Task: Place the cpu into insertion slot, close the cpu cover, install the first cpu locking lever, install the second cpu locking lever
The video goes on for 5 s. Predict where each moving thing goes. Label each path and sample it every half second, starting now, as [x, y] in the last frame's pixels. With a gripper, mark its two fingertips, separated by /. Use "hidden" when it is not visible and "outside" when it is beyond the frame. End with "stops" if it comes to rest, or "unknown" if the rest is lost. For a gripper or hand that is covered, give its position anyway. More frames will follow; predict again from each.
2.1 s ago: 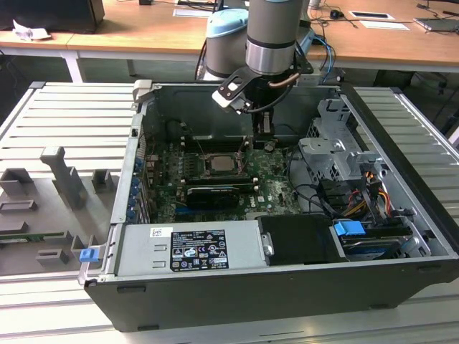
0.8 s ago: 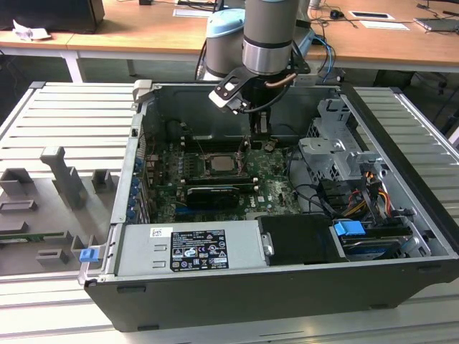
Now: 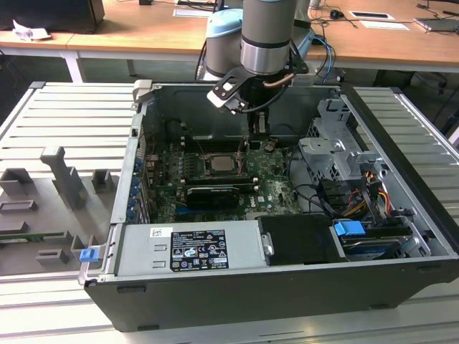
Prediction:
metal CPU socket cover: [242, 153] [242, 153] [242, 153] [241, 153] [240, 153] [240, 153] [239, 153] [239, 153] [227, 161] [223, 164] [223, 164]

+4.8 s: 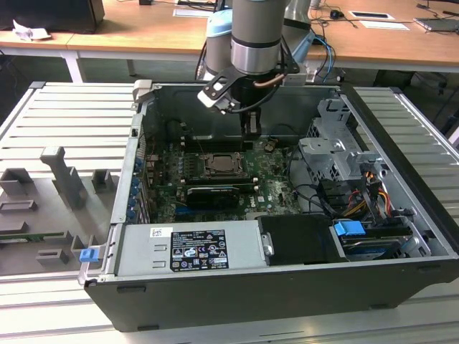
gripper: [247, 151]/[247, 151] [245, 151]/[245, 151] [243, 151]/[243, 151] [239, 152]/[239, 151] [232, 154]/[232, 154] [228, 155]/[228, 155] [222, 156]/[222, 155] stops

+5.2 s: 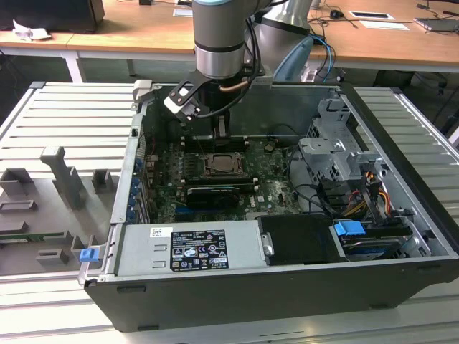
gripper: [219, 154]/[219, 154] [220, 154]/[219, 153] [220, 152]/[220, 152] [220, 149]/[220, 149] [220, 145]/[220, 145] [220, 139]/[220, 139] [221, 135]/[221, 134] [221, 129]/[221, 128] stops

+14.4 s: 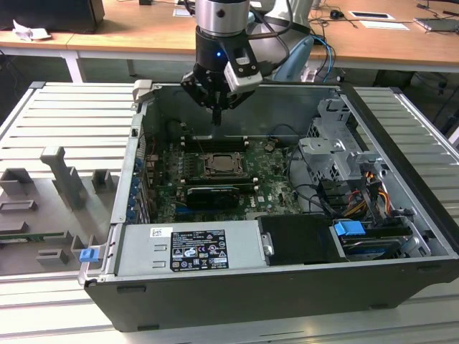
gripper: [216, 126]/[216, 126] [216, 126]/[215, 126] [216, 128]/[216, 128] [215, 130]/[215, 130] [214, 132]/[214, 132] [209, 133]/[208, 133] [207, 137]/[207, 137] [205, 139]/[204, 139] [204, 140]/[203, 140] [198, 141]/[198, 141] [195, 144]/[195, 144]

